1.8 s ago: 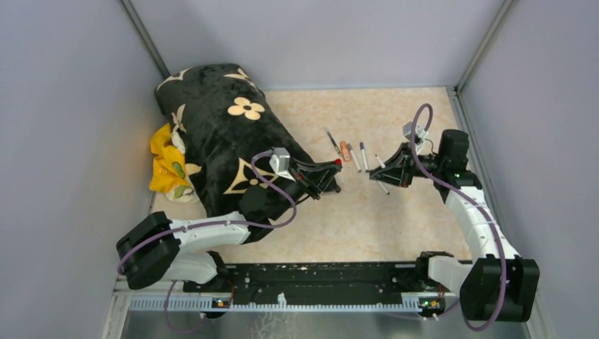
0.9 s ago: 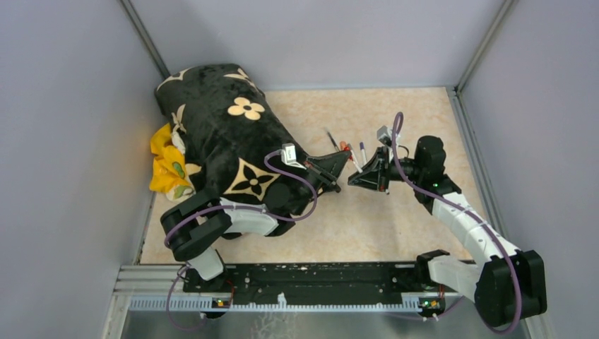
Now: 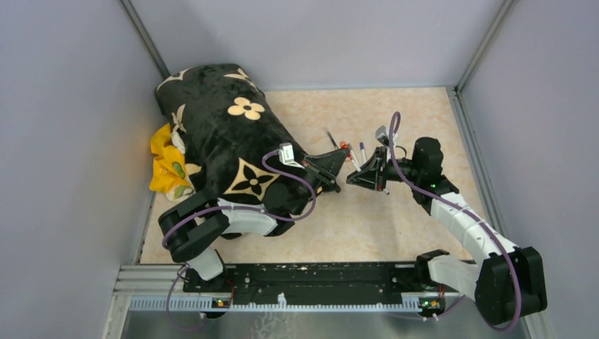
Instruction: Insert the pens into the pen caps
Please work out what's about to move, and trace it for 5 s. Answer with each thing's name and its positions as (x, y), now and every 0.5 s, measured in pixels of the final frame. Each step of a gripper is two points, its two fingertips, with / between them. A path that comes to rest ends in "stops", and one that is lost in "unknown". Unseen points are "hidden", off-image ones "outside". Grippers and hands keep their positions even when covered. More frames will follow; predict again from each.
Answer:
red pen cap: (344, 147) (344, 147) (346, 148) (347, 149) (349, 150) (349, 156) (350, 162) (357, 161) (360, 161) (358, 164) (359, 159)
white marker with red tip: hidden hidden hidden hidden (355, 161) (355, 166) (357, 171) (362, 171) stops
robot's left gripper: (347, 149)/(347, 149) (348, 149)/(348, 149) (348, 149)/(348, 149) (349, 150)/(349, 150) (352, 151)/(352, 151) (353, 157)/(353, 157) (356, 166)/(356, 166) (360, 164)/(360, 164) (367, 165)/(367, 165) (367, 165)/(367, 165) (366, 192)/(372, 195)
robot's right gripper: (346, 179)/(346, 178) (346, 178)/(346, 177) (346, 177)/(346, 176) (346, 178)/(346, 177) (346, 176)/(347, 175) (347, 180)/(347, 179) (348, 188)/(348, 188) (352, 186)/(353, 185) (357, 186)/(357, 186) (355, 187)/(355, 186) (353, 179)/(353, 178)

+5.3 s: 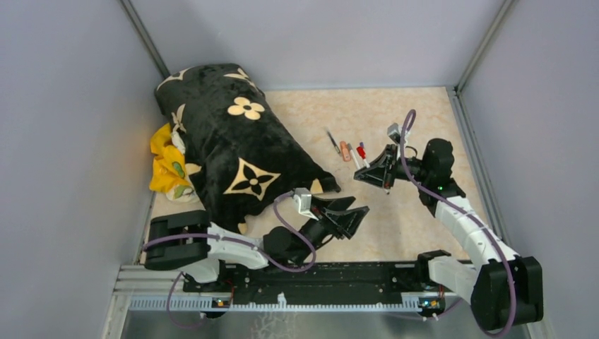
red pen cap: (361, 152) (378, 144) (387, 150) (386, 162) (385, 167) stops
white marker with red tip: (366, 162) (384, 155) (393, 159) (394, 170) (392, 176) stops
robot's left gripper: (356, 198)/(368, 207) (322, 186)/(342, 199) (303, 193)/(324, 205) (301, 193)/(322, 204) (301, 192)/(322, 203) (283, 139)/(305, 146) (260, 94)/(284, 102) (239, 92)/(265, 105) (237, 99)/(263, 114) (239, 103)/(265, 118) (240, 104)/(265, 119)
robot's right gripper: (354, 174)/(355, 173) (377, 164)/(378, 163) (391, 170)/(392, 170) (391, 176)/(394, 175) (390, 174)/(398, 173) (404, 149)/(430, 140) (441, 74)/(484, 61) (440, 70)/(481, 60) stops

